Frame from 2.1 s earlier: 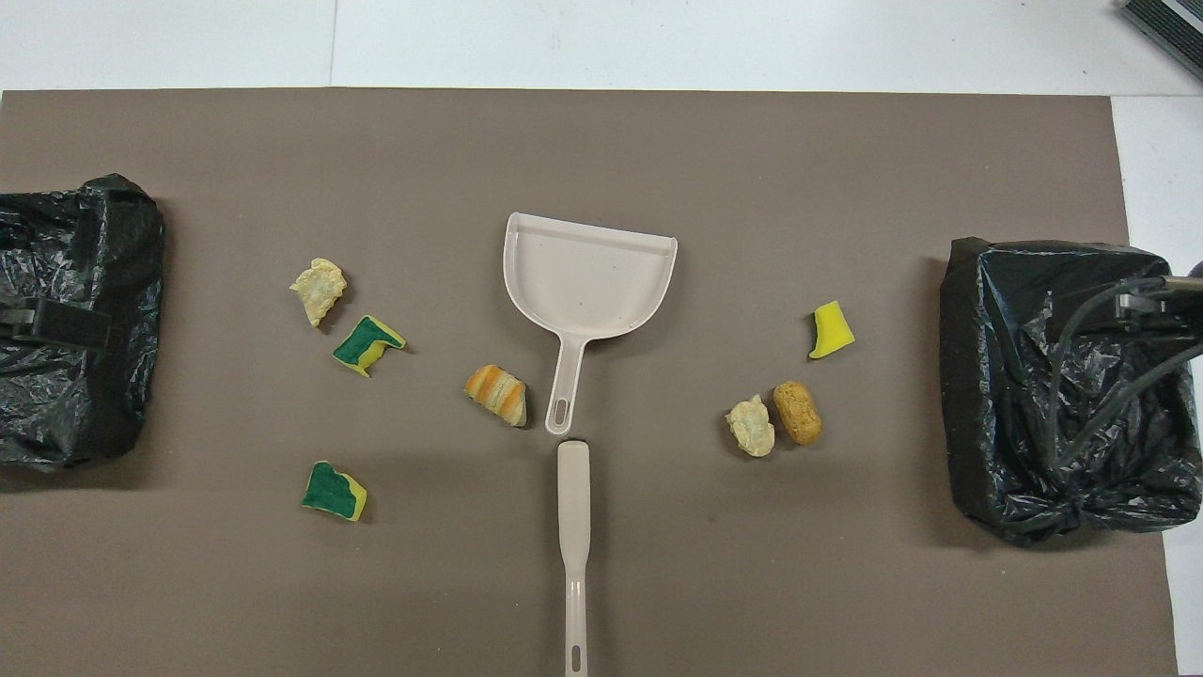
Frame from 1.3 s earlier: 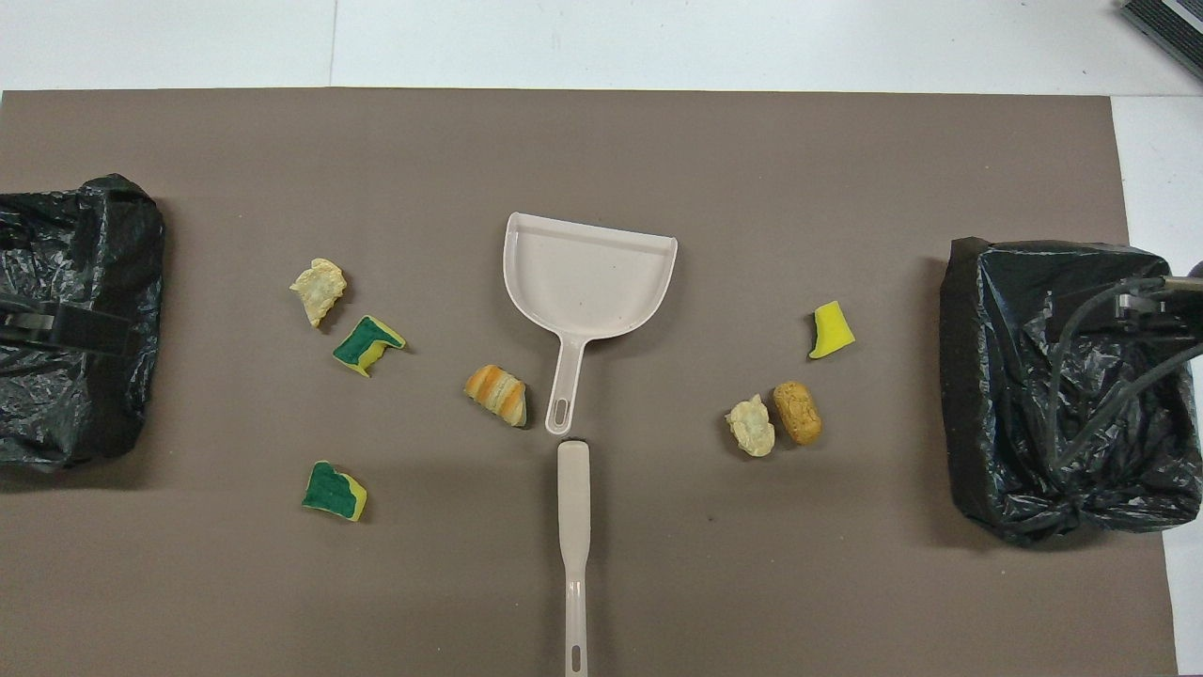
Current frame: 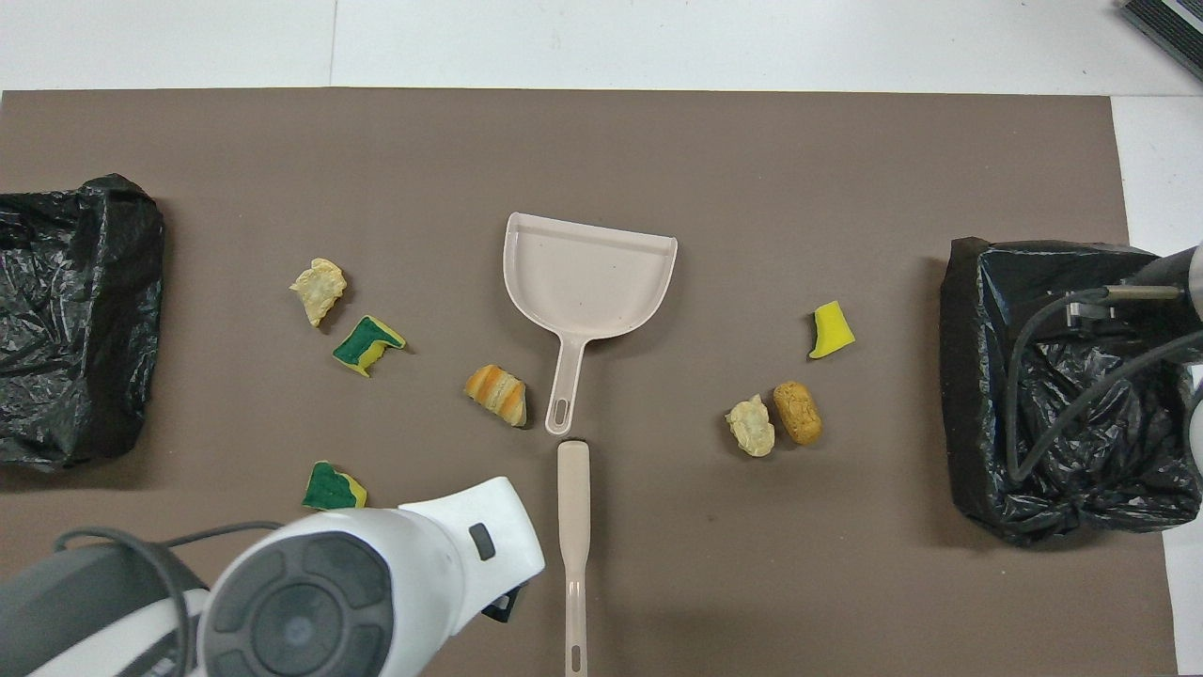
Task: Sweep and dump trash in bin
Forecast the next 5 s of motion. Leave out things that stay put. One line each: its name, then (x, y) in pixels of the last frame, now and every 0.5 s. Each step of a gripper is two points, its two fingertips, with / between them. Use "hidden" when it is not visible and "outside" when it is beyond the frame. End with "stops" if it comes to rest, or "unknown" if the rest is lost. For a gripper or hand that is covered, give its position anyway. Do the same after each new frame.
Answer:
beige hand brush: (573, 555) (573, 555) (573, 555) (573, 555) (575, 556) (568, 559) (437, 527) (256, 479) (247, 509) (298, 540) (324, 484)
green-yellow sponge piece: (335, 491) (335, 491) (335, 491) (335, 491) (335, 491) (335, 491) (335, 491) (335, 491) (335, 491) (337, 485) (354, 449)
robot's left gripper: (521, 595)/(433, 564) (590, 635)/(510, 613) (610, 631)/(536, 615) (606, 620)/(535, 606) (584, 614)/(558, 610) (544, 620)/(521, 620) (422, 568)/(398, 574) (279, 511)/(257, 524) (268, 545)/(246, 559) (340, 574)/(321, 589) (379, 497)/(364, 513)
robot's right gripper: (1109, 345)/(1009, 339) (1106, 348)/(1006, 342) (1105, 348)/(1006, 342) (1091, 346)/(992, 341) (1018, 325)/(925, 327) (886, 299)/(803, 301) (739, 318)/(665, 308) (627, 362)/(559, 344) (595, 371)/(537, 359) (590, 378)/(546, 369) (585, 371)/(562, 373)

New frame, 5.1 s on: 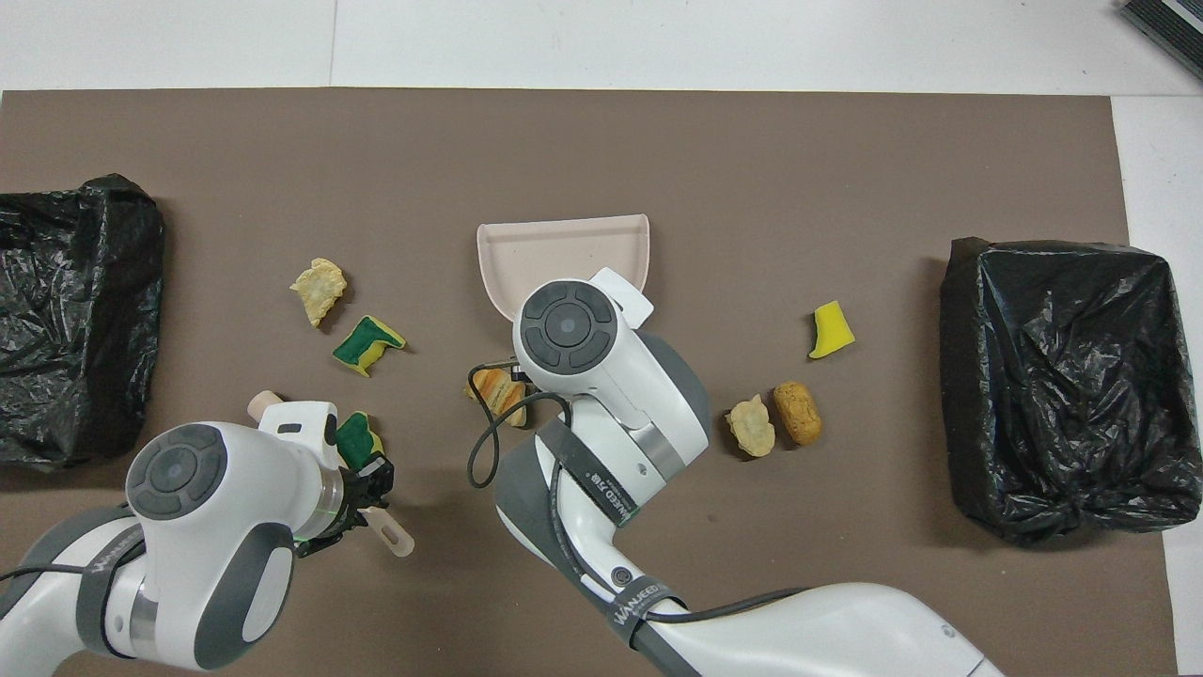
beige dustpan: (566, 290) (623, 273) (652, 334) (655, 371) (643, 371) (639, 366) (639, 365) (637, 360) (633, 350) (632, 347) (672, 355)
beige hand brush: (329, 474) (340, 416) (296, 373) (262, 333) (277, 350) (346, 370) (448, 408) (534, 438) (568, 444) (560, 432) (529, 433)
pale bread chunk: (318, 290) (318, 290) (318, 290) (318, 290) (324, 290) (393, 304) (502, 340) (584, 358) (607, 356) (603, 352) (642, 360)
notched green-yellow sponge piece: (368, 344) (374, 323) (367, 300) (367, 299) (372, 300) (436, 311) (548, 339) (627, 361) (650, 356) (653, 349) (697, 351)
green-yellow sponge piece: (357, 442) (370, 385) (342, 355) (329, 342) (335, 345) (399, 364) hidden hidden (639, 480) stops
orange-striped croissant piece: (496, 393) (496, 393) (496, 393) (496, 393) (496, 393) (496, 393) (534, 397) (601, 406) (633, 402) (637, 399) (683, 408)
robot's left gripper: (382, 481)/(367, 496) (388, 443)/(373, 457) (319, 415)/(301, 424) (280, 380)/(259, 384) (290, 402)/(269, 404) (350, 420)/(330, 418) (460, 463)/(441, 459) (542, 497)/(522, 493) (588, 499)/(567, 499) (573, 479)/(551, 481) (516, 448)/(493, 453)
robot's right gripper: (592, 362)/(570, 367) (716, 318)/(700, 337) (763, 322)/(762, 346) (739, 340)/(742, 364) (731, 341)/(733, 365) (728, 346)/(728, 370) (728, 347)/(728, 371) (728, 349)/(727, 372) (727, 338)/(726, 360) (732, 328)/(734, 350) (781, 307)/(784, 331)

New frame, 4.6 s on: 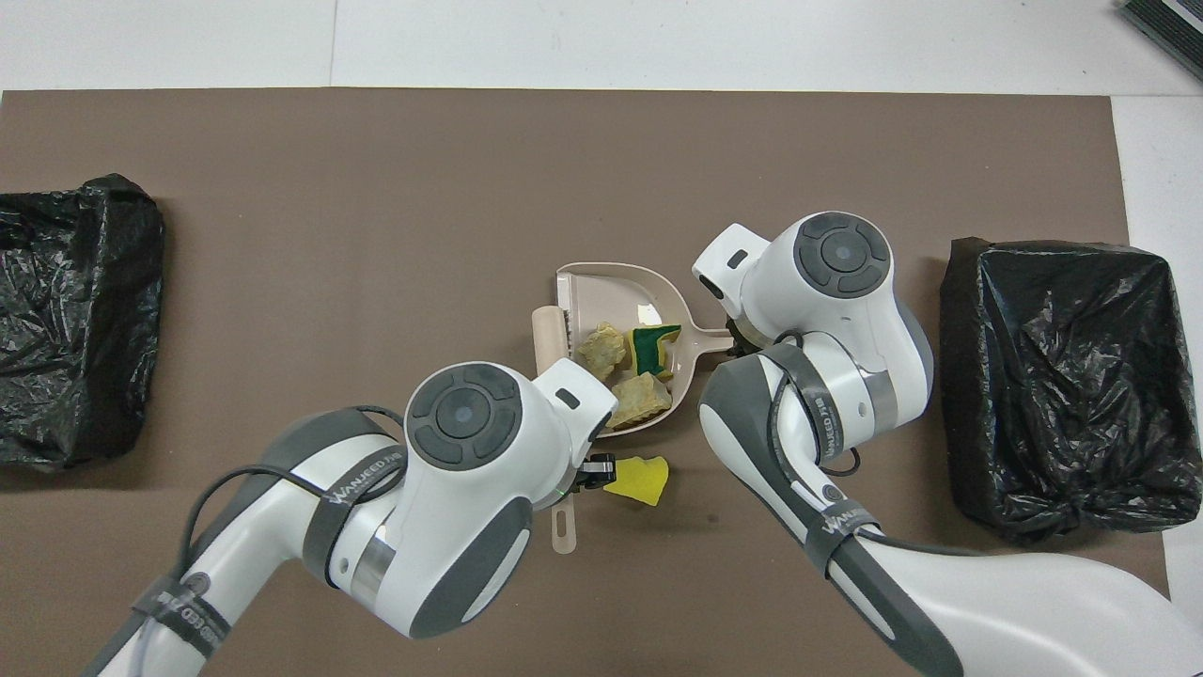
beige dustpan: (632, 346) (689, 359) (735, 411) (763, 459) (740, 469) (711, 465) (702, 450) (701, 435) (716, 411) (820, 366) (978, 333)
beige hand brush: (556, 427) (517, 435) (556, 496) (596, 534) (614, 535) (646, 531) (679, 533) (667, 546) (625, 550) (603, 590) (593, 608)
pale bread chunk: (601, 352) (659, 363) (705, 413) (733, 461) (706, 472) (696, 464) (708, 480) (702, 484) (713, 467) (813, 426) (965, 394)
notched green-yellow sponge piece: (654, 348) (714, 352) (757, 396) (782, 442) (752, 458) (737, 454) (745, 436) (747, 420) (763, 396) (871, 348) (1025, 307)
green-yellow sponge piece: (637, 480) (636, 480) (638, 480) (639, 478) (639, 475) (656, 463) (686, 445) (670, 434) (675, 413) (773, 370) (923, 335)
orange-striped croissant piece: (637, 399) (701, 411) (751, 461) (780, 508) (746, 521) (715, 519) (726, 474) (741, 453) (758, 431) (865, 386) (1019, 347)
pale crumpled food scrap: hidden (750, 427) hidden hidden hidden hidden hidden hidden hidden (705, 416) (705, 416)
robot's left gripper: (554, 461)/(532, 464) (517, 458)/(494, 464) (607, 552)/(587, 562) (638, 580)/(618, 590) (656, 579)/(638, 591) (682, 572)/(663, 582) (728, 578)/(709, 587) (703, 602)/(681, 609) (640, 609)/(616, 615) outside (616, 669)/(594, 673)
robot's right gripper: (736, 324)/(737, 347) (805, 312)/(808, 337) (851, 368)/(858, 393) (874, 427)/(880, 452) (847, 449)/(850, 474) (817, 456)/(819, 482) (802, 440)/(804, 464) (807, 424)/(809, 449) (826, 398)/(827, 423) (936, 350)/(937, 377) (1122, 319)/(1123, 347)

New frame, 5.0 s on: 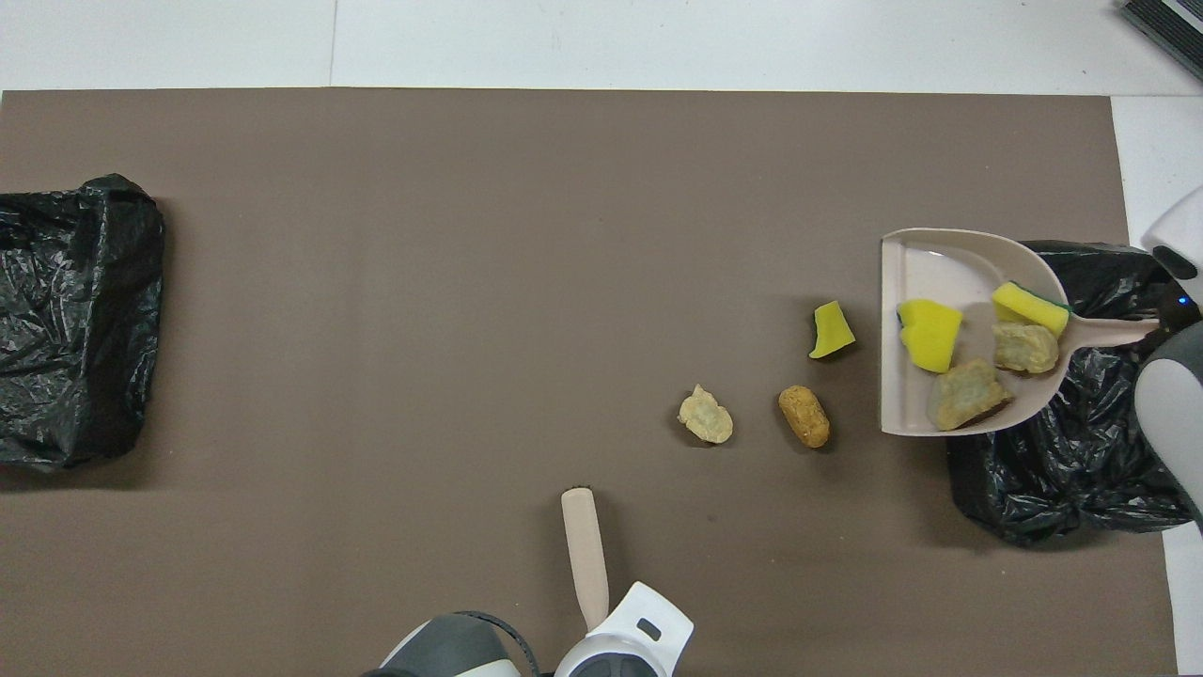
beige dustpan: (983, 333) (1125, 369) (1190, 427) (1192, 421) (1188, 392) (1066, 337) (904, 272) (745, 247) (594, 272) (566, 268) (554, 263)
beige hand brush: (592, 607) (578, 573) (586, 570) stops
pale bread chunk: (970, 393) (1108, 429) (1173, 475) (1015, 431) (1015, 431) (1015, 431) hidden hidden (1015, 431) stops
notched green-yellow sponge piece: (1030, 307) (1087, 296) (1148, 345) (1105, 333) (1116, 336) hidden hidden (1117, 337) stops
green-yellow sponge piece: (929, 335) (1049, 371) (1099, 430) (1074, 429) (1115, 413) (1122, 412) hidden (1122, 412) stops
orange-striped croissant piece: (1024, 346) (1102, 360) (1129, 407) (1113, 444) (1122, 449) (1124, 449) hidden (1124, 449) stops
robot's left gripper: (615, 669)/(594, 672) (598, 633)/(577, 636) (609, 621)/(553, 629) (588, 580)/(511, 597) (478, 485)/(384, 498) (358, 377)/(249, 379) (232, 335)/(120, 338) (206, 329)/(93, 335) (166, 331)/(52, 324) (152, 331)/(40, 325) (147, 331)/(35, 326)
robot's right gripper: (1129, 319)/(1129, 348) outside outside outside outside outside (1035, 338)/(1016, 362) (827, 340)/(802, 354) (628, 369)/(603, 374) (567, 335)/(542, 336) (625, 348)/(551, 344)

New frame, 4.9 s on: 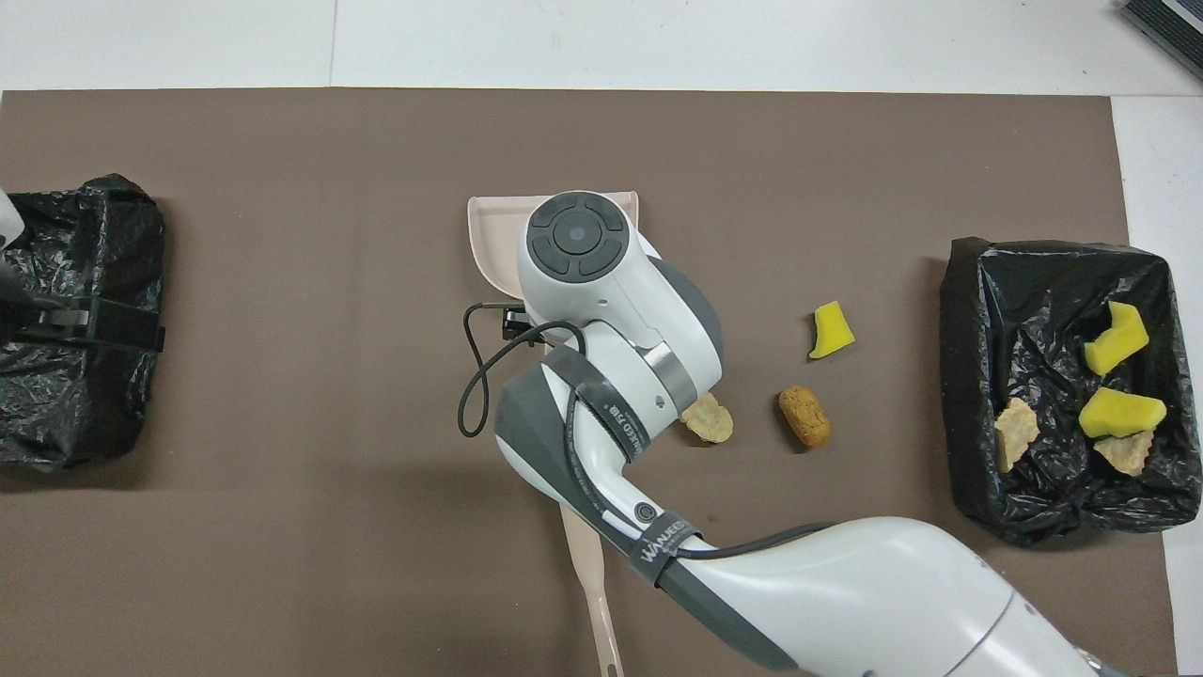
beige hand brush: (586, 568) (586, 568) (586, 568) (586, 568) (586, 568) (587, 568) (592, 567) (611, 562) (711, 533) (807, 471) (872, 393)
robot's left gripper: (151, 336)/(40, 330) (144, 314)/(32, 309) (146, 313)/(34, 308) (126, 312)/(12, 308) (263, 312)/(157, 307) (491, 298)/(410, 300) (569, 318)/(497, 322) (590, 331)/(521, 342) (567, 332)/(533, 338) (562, 335)/(538, 336) (496, 318)/(474, 308)
robot's right gripper: (600, 343)/(535, 339) (644, 424)/(564, 427) (626, 522)/(550, 529) (640, 601)/(571, 609) (645, 632)/(586, 640) (641, 631)/(589, 638) (622, 632)/(595, 635) (623, 631)/(603, 634) (728, 604)/(706, 604) (821, 540)/(799, 539) (894, 445)/(873, 447)

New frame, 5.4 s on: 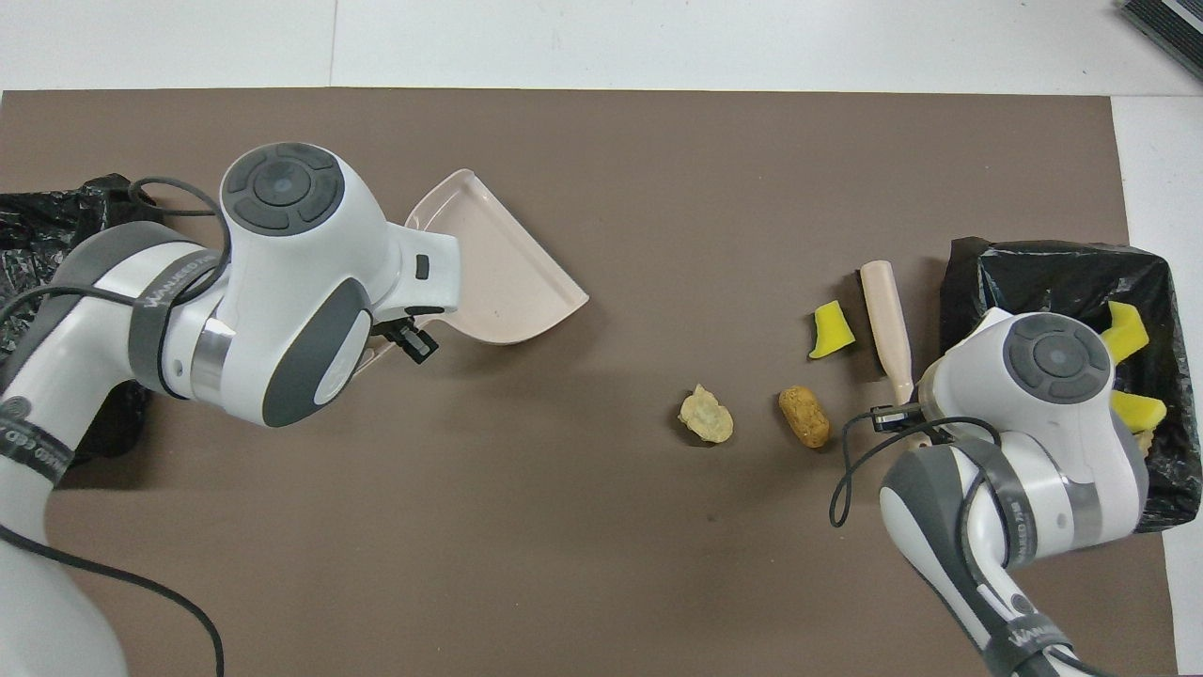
beige dustpan: (477, 273) (457, 348) (494, 382) (513, 382) (513, 382) (515, 384) (515, 386) (522, 394) (532, 405) stops
beige hand brush: (897, 365) (847, 400) (790, 415) (704, 432) (632, 442) (646, 446) (779, 466) (832, 517) (811, 531) (746, 492) (681, 454)
pale crumpled food scrap: (705, 416) (705, 416) (704, 415) (689, 412) (652, 408) (647, 406) (647, 406) (647, 406) (647, 406) (647, 406) (622, 408)
brown nugget: (804, 416) (801, 417) (793, 419) hidden hidden hidden (761, 442) (761, 442) (752, 436) (725, 421) (657, 398)
small yellow sponge scrap: (831, 329) (798, 348) (751, 357) (670, 367) (587, 382) (560, 397) (560, 399) (565, 407) (574, 418) stops
robot's left gripper: (405, 339)/(387, 321) (356, 398)/(345, 376) (403, 415)/(397, 391) (414, 412)/(408, 388) (415, 416)/(409, 392) (415, 419)/(409, 395) (414, 421)/(409, 398) (420, 428)/(415, 404) (429, 441)/(424, 417) stops
robot's right gripper: (918, 421)/(898, 424) (868, 458)/(848, 463) (808, 472)/(788, 471) (710, 488)/(690, 483) (635, 504)/(615, 503) (658, 508)/(637, 507) (806, 523)/(784, 520) (844, 594)/(822, 586) (802, 599)/(783, 589) (733, 556)/(714, 547) (682, 509)/(662, 504)

